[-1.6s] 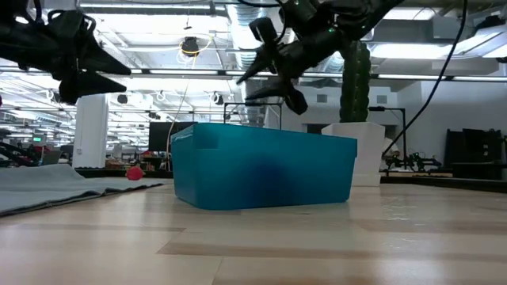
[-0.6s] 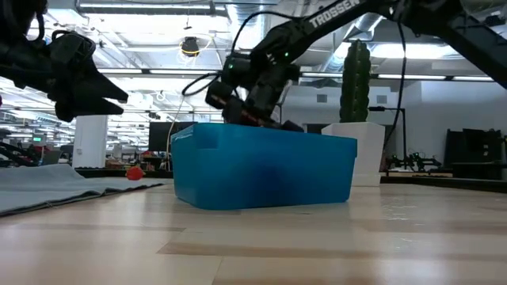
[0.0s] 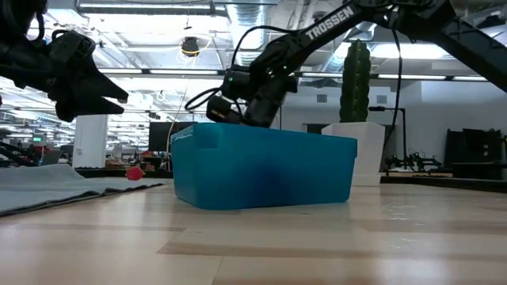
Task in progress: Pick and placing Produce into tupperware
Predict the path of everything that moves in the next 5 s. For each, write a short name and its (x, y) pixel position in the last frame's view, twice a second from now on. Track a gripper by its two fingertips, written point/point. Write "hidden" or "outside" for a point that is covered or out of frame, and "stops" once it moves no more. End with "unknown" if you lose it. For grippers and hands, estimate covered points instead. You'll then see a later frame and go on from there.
robot's left gripper: (123, 111)/(127, 99) (124, 112)/(126, 99) (123, 112)/(126, 100) (123, 114)/(124, 102) (123, 114)/(124, 102) (122, 115)/(123, 101) (120, 112)/(118, 97) (118, 110)/(116, 95) (118, 109)/(116, 95) (119, 109)/(117, 95) (122, 102)/(120, 85)
robot's right gripper: (224, 159)/(245, 170) (222, 158)/(243, 169) (214, 152)/(235, 163) (207, 172)/(229, 184) (209, 170)/(225, 179) (217, 174)/(238, 184) (225, 179)/(241, 185) (236, 182)/(245, 185) (246, 174)/(246, 174) (226, 127)/(227, 127) (222, 42)/(222, 43)

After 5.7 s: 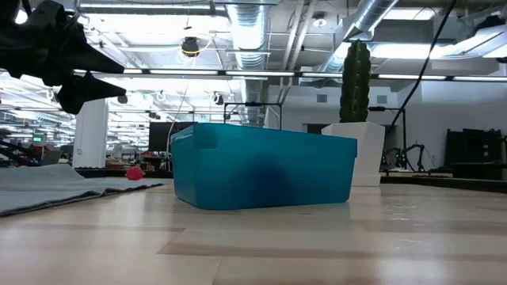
blue plastic tupperware: (264, 166) (264, 166) (264, 166) (264, 166) (264, 166) (271, 167) (276, 167) (287, 167) (311, 167) (316, 168) (317, 168)
yellow toy banana: hidden hidden hidden (340, 12) (331, 72) hidden hidden hidden hidden hidden hidden
robot's left gripper: (125, 91)/(124, 72) (126, 90)/(124, 72) (129, 80)/(129, 61) (128, 84)/(128, 66) (127, 87)/(128, 68) (124, 96)/(127, 80) stops
robot's right gripper: outside outside outside outside (342, 98)/(342, 99) (306, 147)/(305, 148) (286, 143)/(278, 149) (312, 160)/(304, 166) (341, 168)/(330, 176) (345, 165)/(333, 171) (296, 85)/(292, 93)

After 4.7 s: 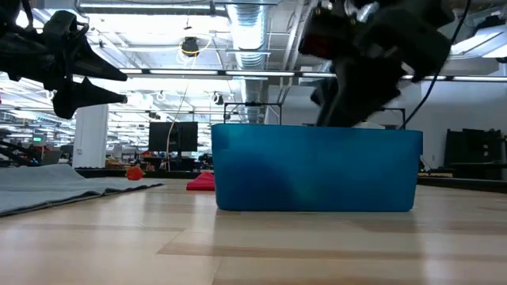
red strawberry: (135, 173) (135, 173) (135, 173) (135, 173) (135, 173) (135, 173) (135, 173) (130, 173) (136, 170) (180, 107) (176, 66)
robot's left gripper: (124, 98)/(127, 80) (123, 99)/(129, 83) (131, 109)/(141, 95) (144, 114)/(156, 101) (135, 149)/(153, 142) (135, 154)/(154, 156) (131, 166)/(150, 169) (134, 170)/(145, 171) (137, 170)/(137, 170) (191, 116)/(191, 116) (177, 44)/(177, 44)
robot's right gripper: (325, 146)/(314, 150) (290, 67)/(291, 73) (302, 57)/(305, 63) (369, 20)/(359, 34) (387, 19)/(373, 35) (415, 6)/(392, 25) outside/(399, 18) outside/(402, 17) outside/(402, 17) (418, 6)/(396, 28) outside

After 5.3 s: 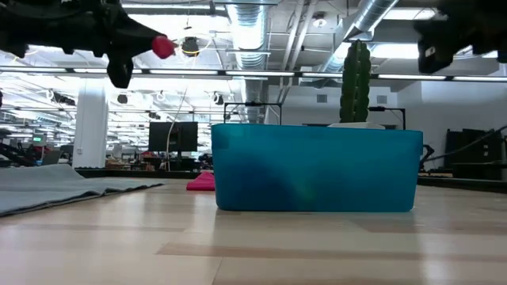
red strawberry: (164, 47) (158, 27) (144, 34) (136, 40) (142, 37) (155, 36) (177, 31) (232, 31) (252, 91) (253, 129) hidden
robot's left gripper: (168, 40)/(168, 40) (161, 6)/(161, 6) (153, 21)/(153, 21) (137, 22)/(137, 22) (137, 26)/(137, 26) (139, 18)/(139, 18) (180, 19)/(180, 19) (241, 11)/(241, 11) (278, 76)/(278, 76) (267, 122)/(267, 122) (250, 144)/(250, 144)
robot's right gripper: (441, 1)/(416, 19) (419, 63)/(402, 72) (404, 67)/(393, 78) (398, 73)/(389, 80) (415, 67)/(399, 77) (417, 59)/(402, 70) (417, 58)/(402, 72) (418, 61)/(402, 74) (418, 64)/(403, 77) stops

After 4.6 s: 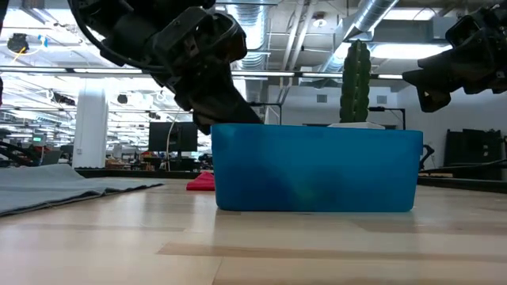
robot's left gripper: (262, 129)/(262, 129) (251, 144)/(251, 144) (259, 140)/(260, 136) (272, 117)/(275, 110) (246, 19)/(243, 3) (178, 20)/(169, 5) (147, 33)/(137, 19) (128, 38)/(115, 25) (129, 56)/(122, 47) (132, 66)/(128, 60) (138, 78)/(134, 74)
robot's right gripper: (418, 66)/(403, 78) (418, 65)/(403, 78) (418, 66)/(403, 78) (418, 65)/(403, 78) (418, 65)/(403, 78) (418, 65)/(403, 78) (418, 66)/(403, 78) (418, 66)/(403, 78) (418, 65)/(403, 78) (418, 66)/(403, 78) (398, 74)/(389, 80)

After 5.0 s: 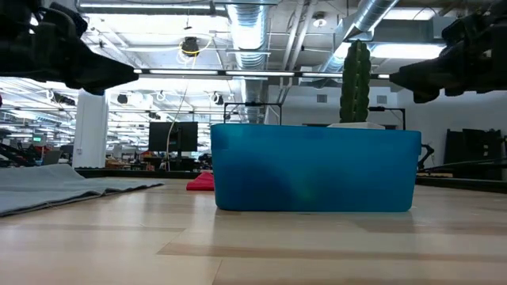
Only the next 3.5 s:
robot's left gripper: (138, 78)/(134, 74) (141, 87)/(138, 83) stops
robot's right gripper: (398, 74)/(389, 80) (391, 96)/(383, 100) (392, 102)/(383, 105) stops

